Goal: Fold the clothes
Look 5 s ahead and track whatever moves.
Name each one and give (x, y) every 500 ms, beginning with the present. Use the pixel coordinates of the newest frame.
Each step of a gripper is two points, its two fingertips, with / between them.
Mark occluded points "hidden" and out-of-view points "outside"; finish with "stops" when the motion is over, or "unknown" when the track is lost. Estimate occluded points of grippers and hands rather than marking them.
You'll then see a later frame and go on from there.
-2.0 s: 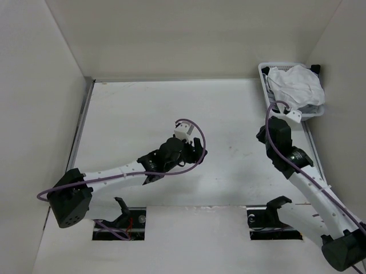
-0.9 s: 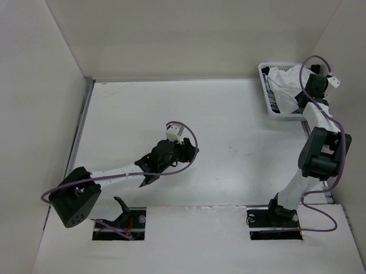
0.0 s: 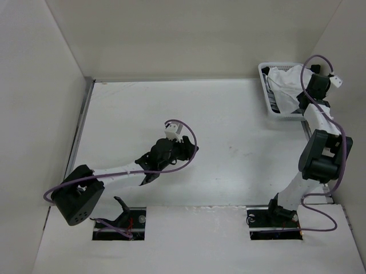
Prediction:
white tank top: (293, 88) (252, 99) (207, 165) (203, 156) (204, 140) (204, 139) (204, 139) (203, 139) (200, 139) (192, 138) (189, 136)
robot's left gripper: (190, 145)/(198, 147) (183, 141)/(191, 142) (157, 128)/(165, 126) (165, 144)/(173, 143) (176, 162)/(183, 162) (177, 171)/(183, 171) (179, 172)/(182, 172) (175, 170)/(177, 169) (172, 168)/(174, 168) (165, 164)/(167, 163) (158, 159)/(161, 159)
robot's right gripper: (305, 97)/(305, 97) (273, 71)/(273, 71) (219, 96)/(219, 96) (213, 84)/(215, 85) (224, 121)/(224, 121) (229, 134)/(232, 137) (226, 137)/(229, 139) (225, 141)/(229, 143) (220, 143)/(220, 143) (175, 86)/(178, 87) (210, 138)/(212, 138)

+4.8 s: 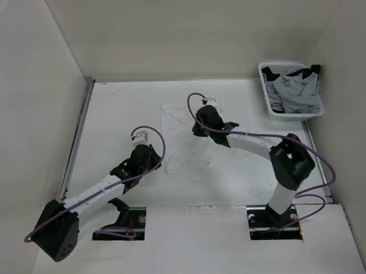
white tank top: (189, 136) (189, 136) (194, 138) (196, 143) (197, 146) (199, 150) (204, 157) (201, 153) (198, 150) stops
robot's left gripper: (159, 158)/(161, 158) (162, 165)/(169, 164) (168, 162)/(170, 162) (159, 162)/(161, 162) (160, 161)/(162, 160) (153, 138)/(154, 137) (144, 148)/(145, 147) (147, 157)/(149, 156) (145, 162)/(152, 158) stops
robot's right gripper: (194, 128)/(195, 129) (211, 140)/(213, 141) (218, 133)/(218, 133) (221, 157)/(226, 158) (229, 152)/(229, 152) (230, 128)/(230, 128) (232, 143)/(232, 143) (226, 121)/(228, 122) (223, 156)/(226, 156) (220, 160)/(223, 161) (221, 159)/(221, 159)

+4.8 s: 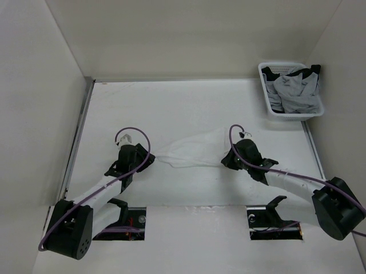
white tank top: (198, 150) (198, 150) (196, 149) (194, 148) (183, 137) (180, 120) (179, 91) (186, 131) (188, 137) (189, 125) (190, 121)
robot's left gripper: (147, 160)/(153, 156) (149, 158)/(155, 154) (152, 156)/(154, 155) (150, 130)/(151, 130) (122, 101)/(122, 100) (138, 92)/(139, 91) (131, 82)/(132, 82) (144, 155)/(145, 154) (144, 155)/(145, 154) (157, 98)/(158, 97) (158, 93)/(161, 90)
robot's right gripper: (221, 161)/(221, 161) (223, 156)/(223, 156) (224, 156)/(224, 156) (226, 145)/(226, 145) (247, 109)/(247, 109) (220, 87)/(220, 87) (229, 77)/(229, 77) (223, 165)/(223, 165) (221, 165)/(221, 165) (226, 111)/(226, 111) (225, 99)/(225, 99)

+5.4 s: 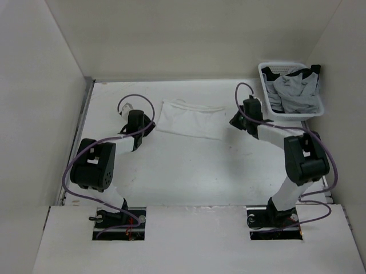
white tank top: (191, 120) (191, 120) (191, 120) (191, 120) (189, 121) (188, 136) (186, 150) (186, 163) (185, 149) (186, 143) (186, 148)
robot's left gripper: (150, 126)/(154, 122) (154, 131)/(157, 127) (154, 130)/(156, 128) (156, 128)/(158, 127) (154, 132)/(155, 131) (154, 133)/(154, 132) (144, 123)/(144, 123) (146, 130)/(147, 129) (148, 127)/(149, 126) (148, 129)/(149, 128) (147, 146)/(148, 145)
robot's right gripper: (230, 121)/(230, 121) (225, 139)/(228, 141) (223, 140)/(226, 142) (222, 140)/(225, 142) (221, 139)/(224, 140) (220, 136)/(220, 136) (224, 132)/(224, 132) (227, 139)/(227, 139) (222, 128)/(222, 128) (224, 132)/(224, 132) (224, 150)/(224, 150)

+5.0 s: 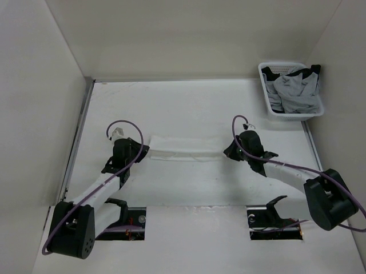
white tank top: (186, 148) (188, 155) (190, 156) (192, 156) (199, 154) (200, 154) (194, 155) stops
robot's left gripper: (147, 147)/(148, 146) (146, 154)/(147, 153) (142, 156)/(145, 154) (160, 150)/(163, 148) (168, 150)/(171, 148) (170, 146)/(173, 145) (156, 143)/(159, 141) (180, 151)/(183, 149) (184, 155)/(188, 154) (179, 163)/(182, 161) (158, 150)/(167, 148)
robot's right gripper: (224, 151)/(224, 151) (223, 163)/(223, 163) (224, 160)/(227, 161) (220, 158)/(220, 158) (237, 147)/(237, 147) (211, 144)/(211, 144) (181, 149)/(183, 149) (195, 146)/(195, 146) (190, 145)/(190, 145) (190, 138)/(190, 138) (208, 114)/(210, 114)

